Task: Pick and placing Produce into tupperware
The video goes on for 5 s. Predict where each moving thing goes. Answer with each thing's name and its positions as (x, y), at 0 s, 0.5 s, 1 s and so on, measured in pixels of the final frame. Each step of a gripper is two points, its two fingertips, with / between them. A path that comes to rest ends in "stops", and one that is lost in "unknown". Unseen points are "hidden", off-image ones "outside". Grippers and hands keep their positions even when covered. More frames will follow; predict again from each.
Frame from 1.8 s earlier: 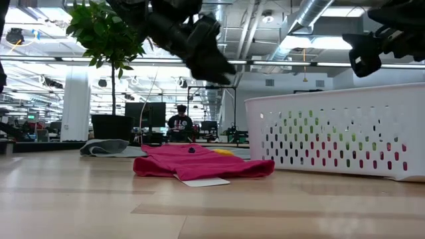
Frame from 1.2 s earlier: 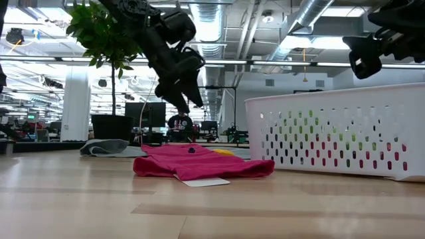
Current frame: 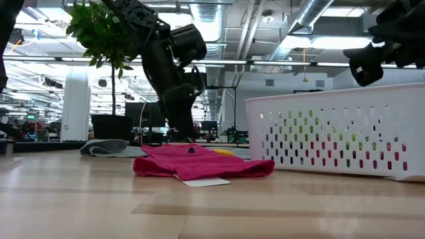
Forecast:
pink-red cloth with tag: (197, 163) (197, 163) (197, 163) (197, 163) (196, 164) (193, 166) (190, 167) stops
robot's left gripper: (187, 137)/(193, 138) (189, 140)/(195, 143) (188, 146)/(192, 151) (189, 149)/(193, 152) (188, 154)/(193, 155) (190, 154)/(194, 153) (192, 154)/(194, 154) (194, 146)/(195, 146) (217, 122)/(218, 122) (253, 85)/(254, 83) (280, 96)/(280, 95)
robot's right gripper: (369, 31)/(343, 52) (370, 37)/(344, 57) (370, 38)/(344, 58) (370, 43)/(345, 63) (371, 46)/(345, 66) stops

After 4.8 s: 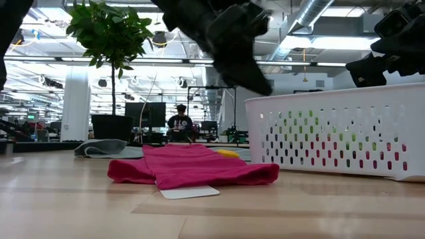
white perforated basket: (342, 131) (329, 132) (315, 132) (306, 133) stops
robot's left gripper: (269, 93)/(270, 91) (285, 104)/(286, 101) (251, 103)/(249, 99) (210, 120)/(202, 119) (214, 137)/(201, 140) (227, 138)/(213, 142) (233, 139)/(220, 142) (232, 148)/(220, 151) (228, 153)/(217, 155) (226, 153)/(218, 154) (225, 153)/(224, 153)

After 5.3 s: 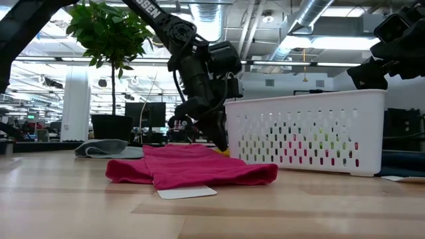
yellow toy corn: (227, 152) hidden hidden (276, 67) hidden (295, 132) hidden hidden hidden hidden hidden
robot's left gripper: (226, 150)/(226, 150) (232, 135)/(232, 135) (254, 83)/(254, 83) (276, 65)/(276, 65) (282, 96)/(281, 96) (288, 94)/(289, 90) (276, 29)/(277, 21) (205, 12)/(204, 9) (134, 6)/(132, 2) (112, 14)/(110, 11) (98, 20)/(96, 17)
robot's right gripper: (373, 55)/(347, 74) (373, 55)/(347, 74) (373, 55)/(347, 74) (373, 55)/(347, 74) (373, 55)/(347, 74) (373, 55)/(347, 74) (373, 55)/(347, 74) (373, 55)/(347, 74) (373, 55)/(347, 74) (373, 55)/(347, 74) (356, 32)/(335, 48)

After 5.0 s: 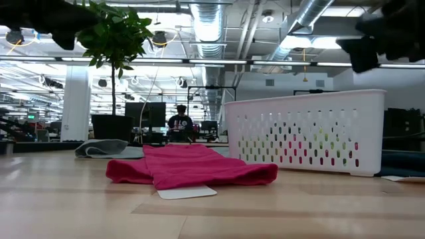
robot's left gripper: (98, 20)/(96, 17) (100, 27)/(99, 24) (104, 55)/(103, 53) (107, 57)/(107, 56) (113, 61)/(114, 60) (116, 66)/(116, 66) stops
robot's right gripper: (356, 32)/(335, 48) (348, 18)/(332, 32) (343, 45)/(331, 55) (344, 46)/(332, 56) (333, 54)/(326, 63) (329, 60)/(323, 68) stops

